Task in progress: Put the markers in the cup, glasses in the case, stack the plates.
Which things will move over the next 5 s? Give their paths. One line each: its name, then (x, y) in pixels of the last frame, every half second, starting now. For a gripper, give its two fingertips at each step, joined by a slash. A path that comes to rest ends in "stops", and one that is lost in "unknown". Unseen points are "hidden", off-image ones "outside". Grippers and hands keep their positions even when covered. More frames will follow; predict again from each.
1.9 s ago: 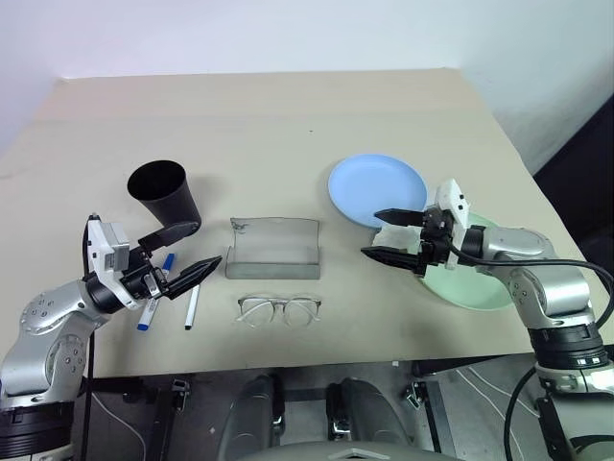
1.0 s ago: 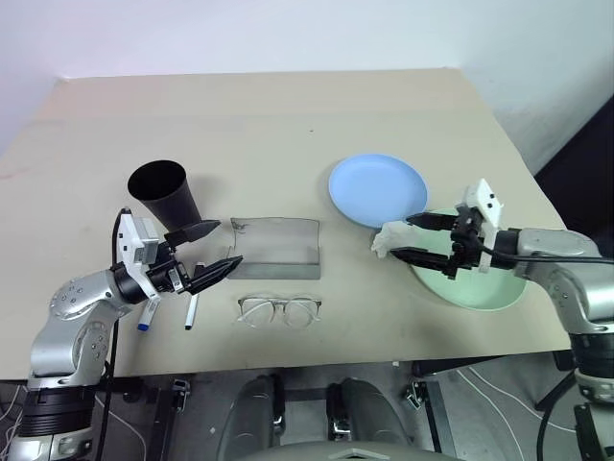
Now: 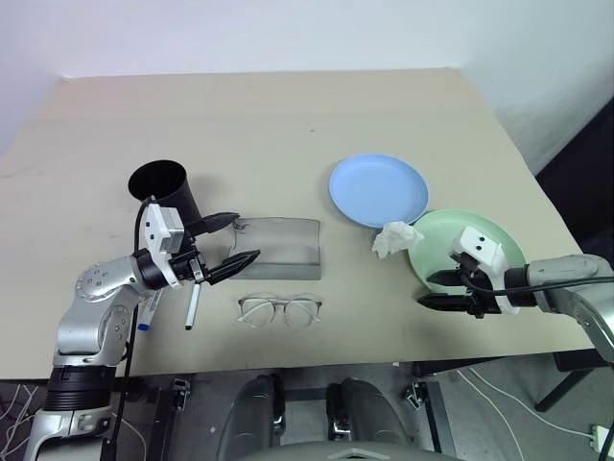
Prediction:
green plate: (466, 259) (459, 250) (470, 241) (459, 174) (390, 169) (375, 177) (372, 184) stops
left gripper: (240, 215)/(261, 252) (240, 214)/(260, 251) (238, 207)/(258, 243) (235, 207)/(255, 243) (232, 207)/(254, 243) (228, 212)/(251, 248) (226, 213)/(249, 249) (224, 212)/(247, 248) stops
right gripper: (426, 279)/(416, 301) (436, 280)/(434, 286) (461, 270)/(459, 276) (452, 206)/(448, 212) (385, 202)/(382, 208) (372, 207)/(371, 213) (371, 211)/(370, 223) (393, 209)/(384, 231) (413, 215)/(396, 245) (407, 226)/(397, 244) (403, 231)/(398, 240)

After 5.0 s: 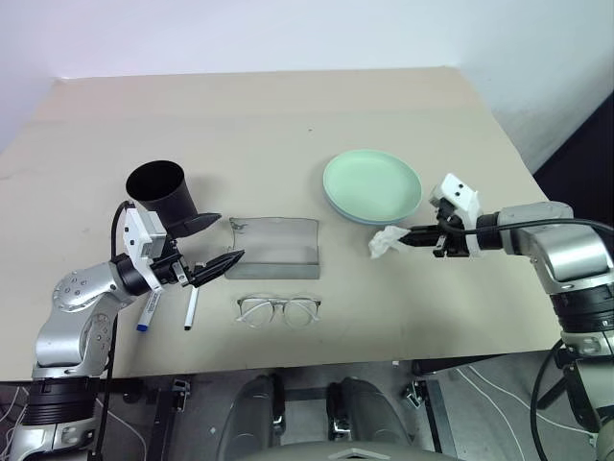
crumpled white tissue: (390, 241) (383, 211) (376, 181) (373, 175) (371, 175) (366, 175) stops
clear-framed glasses: (279, 310) (279, 310) (279, 310) (279, 310) (278, 312) (273, 313) (273, 313) (273, 313) (268, 320) (284, 307) (274, 253)
gray glasses case: (274, 250) (274, 250) (274, 250) (274, 250) (271, 250) (267, 251) (267, 251) (267, 251) (263, 248) stops
blue-capped marker: (156, 292) (156, 292) (156, 292) (156, 292) (153, 294) (148, 299) (148, 299) (148, 299) (146, 299) stops
black-capped marker: (195, 296) (195, 296) (195, 296) (195, 296) (192, 298) (186, 301) (186, 301) (186, 301) (185, 301) stops
left gripper: (222, 215)/(245, 252) (219, 216)/(243, 252) (217, 216)/(242, 252) (213, 218)/(238, 253) (216, 215)/(241, 250) (216, 216)/(242, 251) (216, 219)/(242, 253) (217, 221)/(243, 255) (217, 223)/(243, 257) (216, 224)/(242, 257) (198, 224)/(227, 257)
right gripper: (403, 231)/(398, 240) (401, 200)/(387, 215) (399, 169)/(376, 189) (348, 188)/(337, 212) (296, 251)/(301, 279) (279, 289)/(286, 319) (274, 301)/(280, 332) (270, 305)/(275, 334) (267, 312)/(270, 323) (286, 298)/(289, 305) (278, 245)/(280, 251)

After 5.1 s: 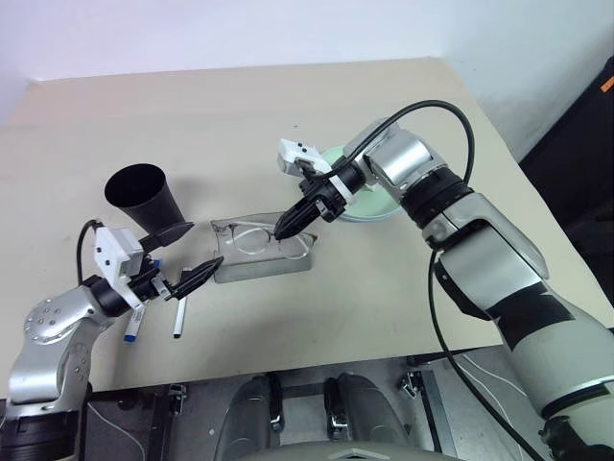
clear-framed glasses: (271, 240) (261, 250) (256, 260) (255, 254) (259, 251) (262, 255) (265, 258) (266, 259) (266, 259) (266, 259) (270, 264)
gray glasses case: (262, 247) (261, 247) (258, 248) (258, 249) (260, 249) (260, 249) (259, 250) (259, 251) (259, 251) (259, 251) (265, 269)
left gripper: (194, 224)/(224, 257) (166, 238)/(201, 269) (163, 244)/(200, 274) (166, 239)/(202, 269) (169, 244)/(205, 275) (171, 246)/(207, 276) (172, 245)/(208, 276) (174, 246)/(208, 276) (169, 245)/(203, 275) (158, 247)/(196, 276) (142, 240)/(182, 266)
right gripper: (274, 233)/(276, 239) (264, 244)/(267, 250) (259, 255)/(262, 261) (257, 251)/(259, 256) (258, 246)/(261, 252) (259, 246)/(263, 256) (260, 245)/(265, 261) (256, 237)/(260, 257) (249, 214)/(250, 227) (258, 195)/(260, 198) (257, 236)/(258, 240)

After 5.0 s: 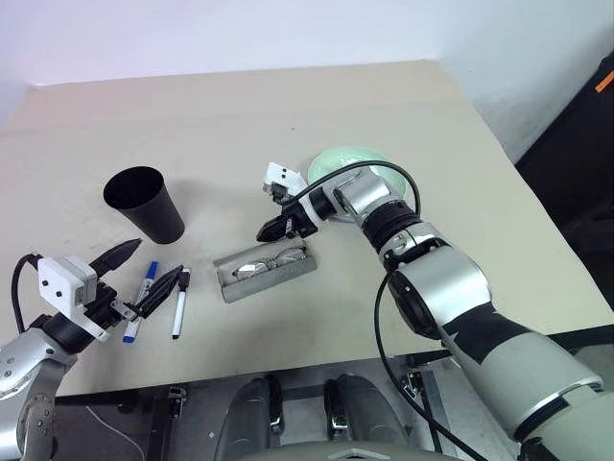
blue-capped marker: (142, 301) (142, 301) (142, 301) (142, 301) (142, 301) (142, 301) (138, 300) (98, 285) (30, 237) (35, 142) (81, 113)
left gripper: (142, 240)/(182, 266) (114, 249)/(159, 269) (96, 261)/(143, 270) (91, 276)/(138, 277) (104, 289)/(154, 291) (107, 306)/(158, 309) (123, 311)/(143, 313) (90, 295)/(103, 297) (27, 249)/(41, 251) (37, 166)/(52, 166) (83, 139)/(99, 140)
right gripper: (257, 236)/(258, 240) (265, 255)/(266, 260) (260, 260)/(262, 265) (259, 255)/(261, 259) (263, 247)/(264, 251) (265, 245)/(266, 249) (268, 242)/(269, 246) (267, 238)/(269, 243) (265, 228)/(266, 233) (266, 203)/(266, 207) (266, 205)/(267, 209)

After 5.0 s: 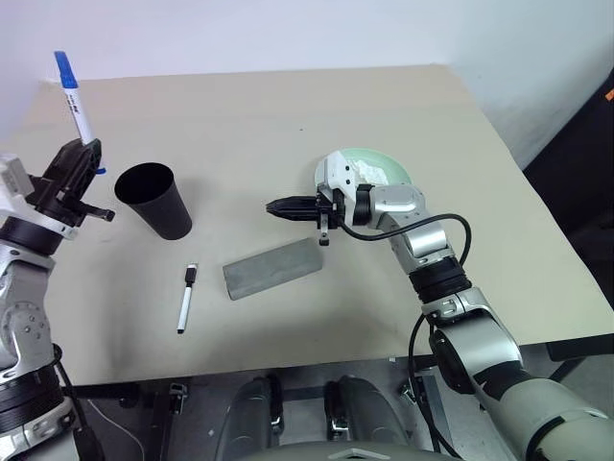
blue-capped marker: (81, 113) (116, 124) (125, 133) (128, 140) (129, 142) (165, 199) (153, 199) stops
left gripper: (83, 139)/(99, 140) (117, 145)/(131, 147) (126, 154)/(139, 155) (128, 160)/(142, 161) (130, 161)/(144, 162) (118, 157)/(157, 168) (116, 153)/(154, 163) (91, 159)/(134, 172) (113, 242)/(151, 249) (139, 260)/(175, 265) (159, 263)/(196, 268)
right gripper: (266, 205)/(267, 209) (271, 200)/(272, 205) (274, 197)/(275, 202) (276, 194)/(277, 199) (276, 194)/(277, 198) (276, 195)/(277, 199) (276, 195)/(277, 199) (283, 187)/(283, 192) (293, 167)/(290, 200) (299, 164)/(295, 207) (300, 166)/(295, 209)

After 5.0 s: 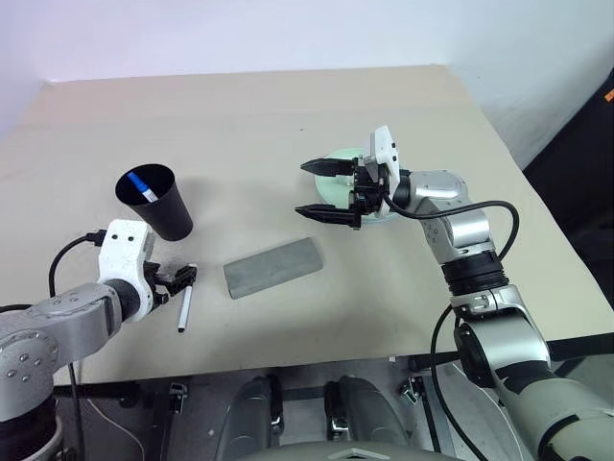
black-capped marker: (186, 299) (188, 298) (188, 298) (188, 298) (194, 297) (204, 297) (208, 296) (207, 294) (203, 293) (200, 287) (210, 245)
left gripper: (159, 263)/(196, 268) (156, 279)/(194, 283) (159, 293)/(197, 299) (171, 292)/(188, 295) (175, 301)/(187, 303) (178, 298)/(192, 302) (177, 294)/(205, 299) (189, 293)/(218, 300) (194, 294)/(208, 297) (194, 287)/(205, 290) (205, 245)/(215, 247)
right gripper: (300, 166)/(295, 209) (299, 164)/(294, 207) (302, 163)/(295, 206) (303, 161)/(295, 205) (305, 163)/(296, 206) (308, 163)/(299, 206) (310, 164)/(301, 206) (311, 163)/(302, 206) (312, 162)/(303, 203) (314, 165)/(305, 206) (312, 172)/(306, 212)

